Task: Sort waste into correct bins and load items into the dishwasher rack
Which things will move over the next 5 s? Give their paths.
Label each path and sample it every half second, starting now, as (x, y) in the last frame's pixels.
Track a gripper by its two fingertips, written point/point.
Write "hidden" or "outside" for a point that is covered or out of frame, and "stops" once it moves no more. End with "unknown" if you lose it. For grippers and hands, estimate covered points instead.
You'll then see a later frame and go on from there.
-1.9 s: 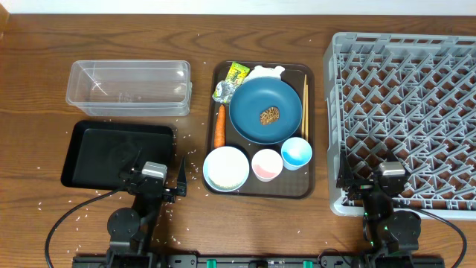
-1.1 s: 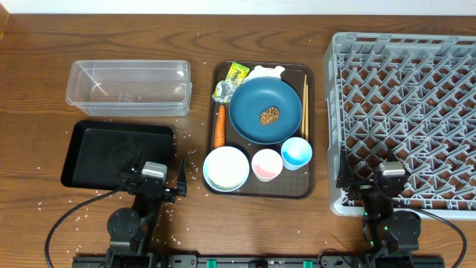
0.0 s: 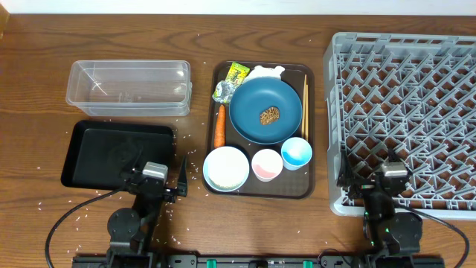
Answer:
pink cup: (267, 165) (267, 165) (267, 165) (267, 165) (267, 165) (267, 165) (267, 165) (264, 164) (255, 124) (253, 96) (259, 104)
robot's left gripper: (146, 149)/(185, 157) (153, 141)/(193, 156) (141, 105)/(185, 117) (164, 96)/(202, 99) (228, 134)/(256, 144) (244, 154)/(259, 159) (248, 155)/(259, 159) (253, 166)/(254, 166) (235, 130)/(236, 130) (243, 95)/(243, 95) (250, 102)/(250, 102)
robot's right gripper: (345, 151)/(387, 148) (338, 151)/(380, 141) (335, 111)/(376, 97) (311, 77)/(341, 70) (384, 88)/(417, 111) (387, 93)/(421, 117) (387, 93)/(421, 117) (387, 93)/(421, 117) (382, 92)/(416, 113) (324, 102)/(335, 83) (273, 129)/(274, 94)

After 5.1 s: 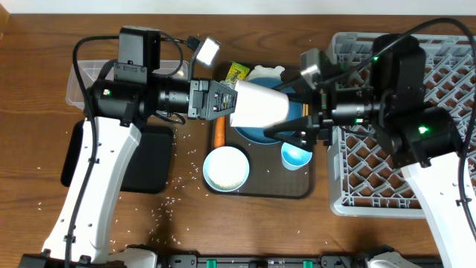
pink cup: (260, 105) (264, 105) (356, 121) (448, 137) (450, 143) (446, 145) stops
light blue cup: (296, 153) (296, 153) (296, 153) (296, 153) (296, 153) (296, 153) (295, 156) (293, 162) (291, 167) (258, 106) (261, 100)
robot's left gripper: (250, 103)/(250, 103) (243, 98)/(252, 100) (231, 92)/(250, 94) (231, 93)/(250, 94) (231, 94)/(250, 95) (237, 107)/(261, 111) (261, 134)/(285, 145) (279, 151)/(294, 159) (280, 165)/(281, 165) (251, 105)/(252, 105) (254, 93)/(254, 93)
robot's right gripper: (267, 129)/(268, 96) (269, 119)/(275, 98) (395, 96)/(418, 102) (455, 131)/(471, 150) (441, 128)/(463, 159) (426, 93)/(453, 119) (424, 94)/(453, 121) (425, 96)/(454, 124) (425, 95)/(454, 124) (411, 89)/(440, 106) (327, 114)/(336, 81)

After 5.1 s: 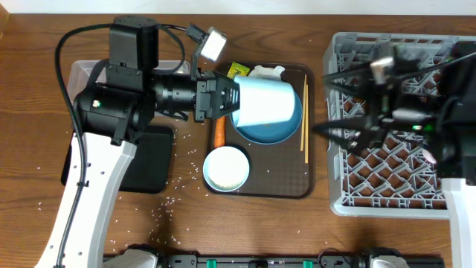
light blue cup: (263, 101) (270, 104) (276, 106) hidden hidden (474, 147) (473, 149) (472, 150) hidden hidden hidden
robot's left gripper: (257, 97)/(258, 98) (267, 107)/(267, 108) (254, 86)/(263, 97) (224, 75)/(237, 80) (223, 82)/(236, 84) (222, 82)/(236, 84) (215, 91)/(236, 93) (177, 125)/(205, 126) (195, 99)/(221, 101) (210, 87)/(229, 90) (218, 88)/(220, 88)
robot's right gripper: (312, 125)/(317, 82) (275, 137)/(273, 94) (297, 107)/(303, 82) (439, 92)/(462, 103) outside outside outside (388, 63)/(421, 78) (353, 69)/(389, 76) (334, 77)/(370, 84) (330, 82)/(364, 89)

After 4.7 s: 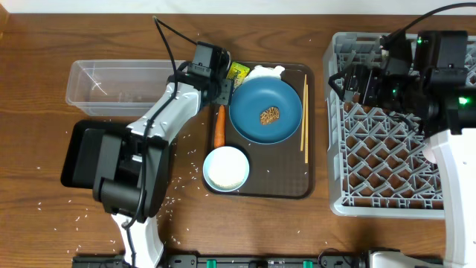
yellow-green foil wrapper: (231, 83) (236, 81) (212, 63) (190, 77) (168, 90) (159, 95) stops
dark blue plate: (266, 110) (266, 110) (266, 110) (266, 110) (266, 110) (266, 110) (266, 111) (268, 115) (270, 119) (250, 104) (159, 144)
brown food scrap: (269, 115) (269, 115) (269, 115) (269, 115) (269, 115) (269, 115) (270, 116) (272, 121) (274, 126) (253, 109) (171, 145)
robot's left gripper: (212, 88)/(229, 91) (218, 88)/(219, 88) (180, 61)/(181, 61) (141, 71)/(143, 71) (150, 77)/(169, 76) (214, 90)/(233, 94) (229, 109)/(248, 110) (234, 116)/(245, 117) (240, 114)/(241, 114) (204, 95)/(205, 95) (91, 150)/(92, 150)
robot's right gripper: (332, 81)/(366, 87) (330, 83)/(363, 90) (329, 84)/(362, 90) (329, 83)/(363, 90) (329, 84)/(363, 90) (330, 85)/(364, 94) (337, 86)/(372, 100) stops

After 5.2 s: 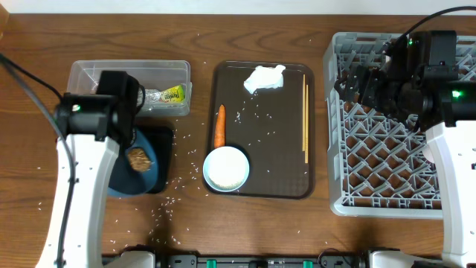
dark blue plate: (122, 160) (100, 138) (97, 136) (108, 128) (111, 126) (114, 126) (118, 123) (123, 121) (204, 94) (256, 85) (274, 86)
brown food scrap: (138, 159) hidden hidden hidden hidden hidden hidden (158, 160) (158, 160) hidden hidden
robot's left gripper: (73, 161)/(74, 161) (74, 144)/(74, 145) (70, 136)/(71, 136) (88, 123)/(89, 123) (85, 125)/(85, 125) (87, 126)/(88, 127) (86, 120)/(87, 121) (86, 127)/(87, 127) (161, 83)/(162, 83) (216, 83)/(217, 83) (209, 82)/(234, 82)
robot's right gripper: (338, 85)/(374, 97) (338, 84)/(374, 96) (338, 84)/(374, 97) (338, 85)/(374, 98) (337, 87)/(373, 99) (337, 86)/(373, 99) (336, 85)/(371, 97) (335, 84)/(371, 95) (301, 74)/(327, 69) (285, 82)/(301, 75) (309, 74)/(309, 74)

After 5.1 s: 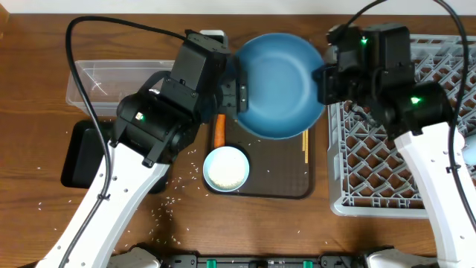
dark blue plate: (277, 86) (404, 56) (469, 36) hidden hidden hidden hidden (460, 84) stops
robot's left gripper: (202, 81)/(243, 81) (188, 80)/(236, 81) (185, 85)/(233, 87) (184, 87)/(233, 88) (183, 90)/(232, 92) (183, 91)/(231, 92) (183, 91)/(231, 93) (181, 96)/(229, 98) (181, 95)/(229, 100) (167, 93)/(218, 101) (212, 71)/(252, 80)
robot's right gripper: (319, 74)/(319, 74) (464, 65)/(464, 65) outside outside outside outside outside (439, 54)/(473, 31) (359, 67)/(390, 43) (285, 99)/(315, 90) (343, 72)/(387, 75)

